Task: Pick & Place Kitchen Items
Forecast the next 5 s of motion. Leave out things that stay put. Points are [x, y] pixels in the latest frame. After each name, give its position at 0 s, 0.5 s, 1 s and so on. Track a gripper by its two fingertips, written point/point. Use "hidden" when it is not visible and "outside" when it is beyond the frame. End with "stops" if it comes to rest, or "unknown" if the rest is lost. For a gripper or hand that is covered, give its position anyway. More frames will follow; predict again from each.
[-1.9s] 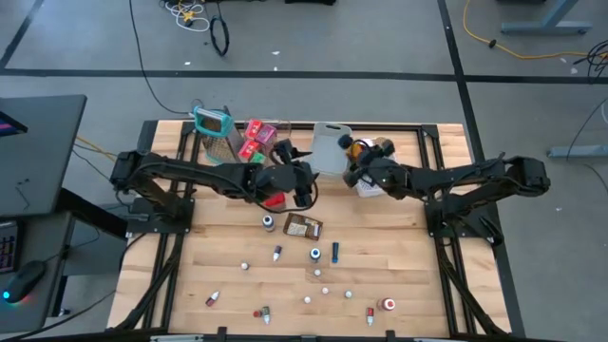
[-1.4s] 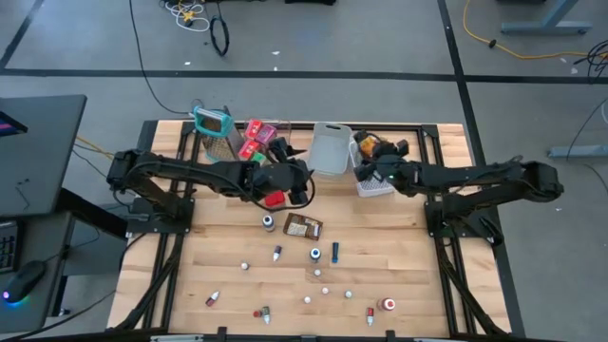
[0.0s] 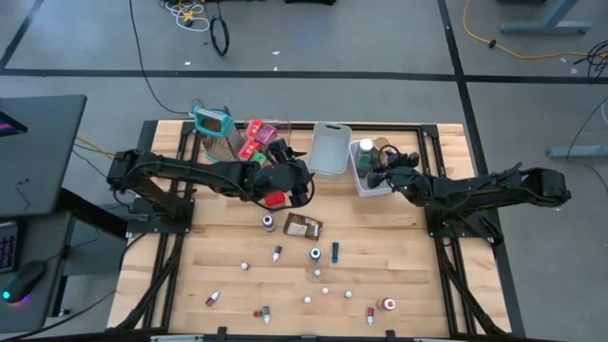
robot's left gripper: [305, 153]/[313, 172] [304, 160]/[311, 179] [272, 164]/[280, 183] [281, 188]/[285, 206] [273, 185]/[280, 201] [282, 181]/[285, 196] [288, 191]/[290, 207] [280, 188]/[284, 205] [275, 187]/[279, 204] [270, 191]/[274, 207] [283, 190]/[284, 207]
robot's right gripper: [370, 160]/[385, 152] [361, 158]/[374, 149] [350, 172]/[357, 158] stops

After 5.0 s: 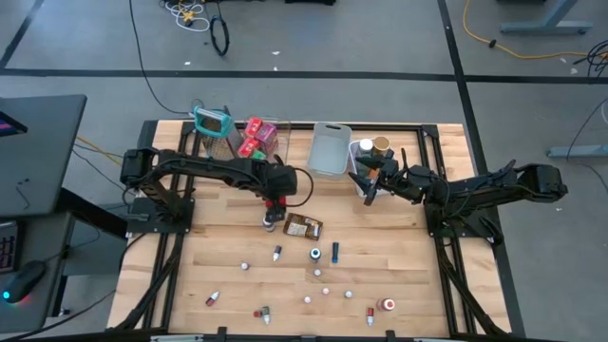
spice jar with red lid: [275, 201] [294, 193] [312, 186] [330, 178] [331, 178] [332, 178] [324, 181] [324, 180] [326, 180] [331, 177] [343, 173]
dark squeeze bottle with white tip: [269, 224] [275, 220] [282, 215] [288, 211] stops
robot's left gripper: [283, 190]/[284, 207] [275, 196]/[276, 211] [298, 184]/[299, 199] [329, 168]/[330, 185] [330, 170]/[331, 186] [331, 169]/[332, 186] [323, 170]/[324, 186] [323, 170]/[325, 186] [323, 170]/[325, 187] [323, 169]/[326, 187] [318, 157]/[323, 175]
robot's right gripper: [348, 173]/[355, 159] [348, 173]/[355, 159] [346, 180]/[351, 165] [343, 192]/[344, 176] [343, 187]/[346, 170] [334, 187]/[336, 167] [326, 192]/[328, 175] [325, 189]/[327, 174] [326, 189]/[326, 176] [326, 189]/[328, 176] [339, 176]/[344, 163]

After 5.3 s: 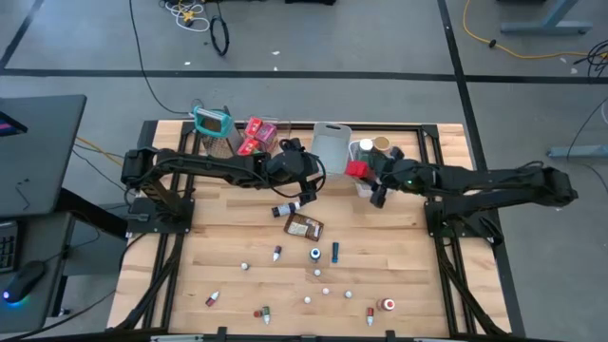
spice jar with red lid: [357, 171] [367, 175] [363, 177] [367, 178] stops
brown labelled spice jar: [304, 226] [304, 226] [304, 226] [304, 226] [304, 226] [304, 226] [304, 226] [304, 226] [304, 226] [307, 223] [314, 218]
dark squeeze bottle with white tip: [288, 209] [288, 209] [288, 209] [288, 209] [288, 209] [288, 209] [288, 209] [288, 209] [289, 197] stops
robot's left gripper: [318, 157]/[323, 175] [319, 161]/[325, 179] [321, 167]/[326, 184] [319, 168]/[325, 185] [282, 156]/[293, 173] [274, 170]/[282, 187] [291, 207]/[291, 224] [292, 218]/[290, 235] [287, 224]/[285, 234] [291, 226]/[291, 226] [309, 215]/[309, 216]
robot's right gripper: [360, 178]/[366, 167] [369, 183]/[375, 172] [365, 183]/[370, 172] [362, 178]/[369, 164] [352, 179]/[356, 164] [353, 197]/[352, 179] stops

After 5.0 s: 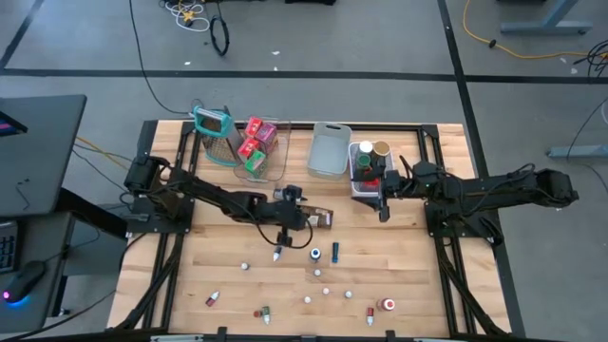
brown labelled spice jar: [314, 218] [314, 218] [314, 218] [315, 216] [317, 211] [312, 203] [308, 203] [307, 206] [314, 202] [342, 189] [371, 176]
robot's left gripper: [309, 215]/[309, 216] [296, 226]/[294, 233] [300, 220]/[296, 229] [300, 219]/[298, 224] [305, 213]/[305, 213] [327, 192]/[327, 192] [314, 177]/[314, 177] [291, 160]/[291, 160] [288, 160]/[289, 163] [299, 170]/[300, 172] [300, 169]/[301, 171]
robot's right gripper: [351, 198]/[351, 180] [351, 198]/[351, 180] [351, 198]/[351, 180] [351, 198]/[351, 180] [351, 198]/[351, 180] [338, 201]/[337, 184] [323, 205]/[324, 190] [311, 209]/[310, 196] [305, 199]/[305, 199] [338, 170]/[339, 170] [386, 162]/[386, 162]

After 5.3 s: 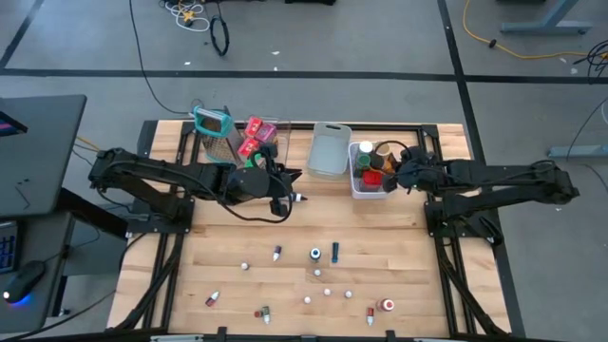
robot's left gripper: [300, 169]/[301, 171] [301, 169]/[301, 171] [301, 169]/[301, 171] [301, 169]/[301, 171] [301, 169]/[301, 171] [301, 169]/[301, 171] [304, 182]/[304, 185] [300, 204]/[300, 206] [297, 190]/[297, 201] [295, 194]/[294, 206] [293, 195]/[292, 206]
robot's right gripper: [392, 163]/[392, 163] [387, 167]/[387, 167] [390, 159]/[390, 159] [390, 150]/[390, 150] [381, 158]/[382, 158] [375, 169]/[376, 168] [368, 164]/[375, 159] [350, 169]/[356, 160] stops

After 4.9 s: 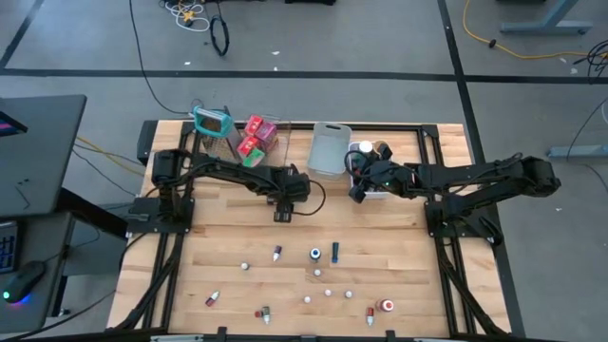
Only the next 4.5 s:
robot's left gripper: [292, 193]/[291, 204] [292, 198]/[292, 205] [306, 190]/[306, 197] [332, 144]/[336, 151] [334, 135]/[339, 140] [324, 125]/[331, 131] [323, 122]/[330, 129] [329, 120]/[336, 129] [288, 138]/[293, 149] [269, 178]/[273, 190]
robot's right gripper: [347, 169]/[352, 161] [347, 170]/[352, 161] [347, 170]/[353, 161] [364, 161]/[371, 153] [380, 156]/[389, 150] [380, 157]/[389, 150] [380, 156]/[389, 150] [380, 156]/[389, 150] [363, 172]/[369, 164] [337, 199]/[336, 188]

